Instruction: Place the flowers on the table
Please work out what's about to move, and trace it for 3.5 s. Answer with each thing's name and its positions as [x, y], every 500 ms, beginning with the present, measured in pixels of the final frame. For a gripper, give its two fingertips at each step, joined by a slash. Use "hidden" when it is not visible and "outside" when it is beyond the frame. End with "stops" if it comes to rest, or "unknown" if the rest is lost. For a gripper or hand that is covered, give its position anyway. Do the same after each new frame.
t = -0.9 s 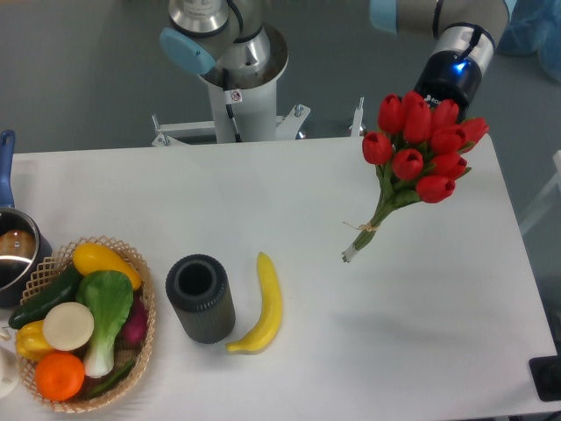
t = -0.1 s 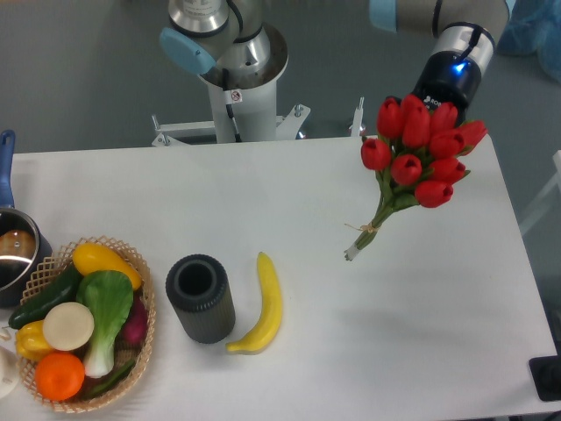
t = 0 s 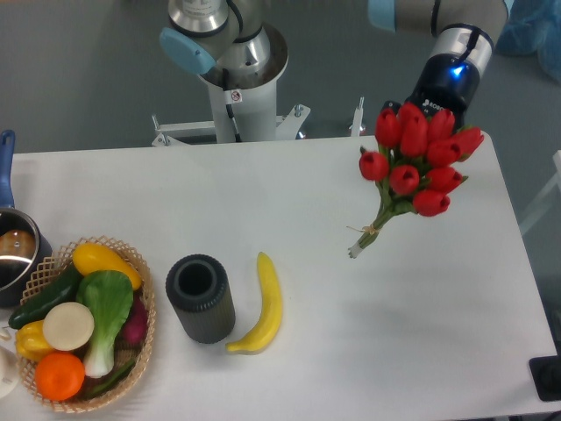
red tulip bouquet: [414, 166] [418, 195] [426, 215] [415, 238] [393, 264] [371, 289] [366, 303] [366, 303]
gripper: [410, 185]/[396, 179] [411, 202]/[398, 197] [434, 207]/[424, 205] [425, 220]/[417, 218] [403, 249]/[396, 247] [387, 266]/[378, 262] [402, 274]/[366, 260] [421, 271]/[373, 254]

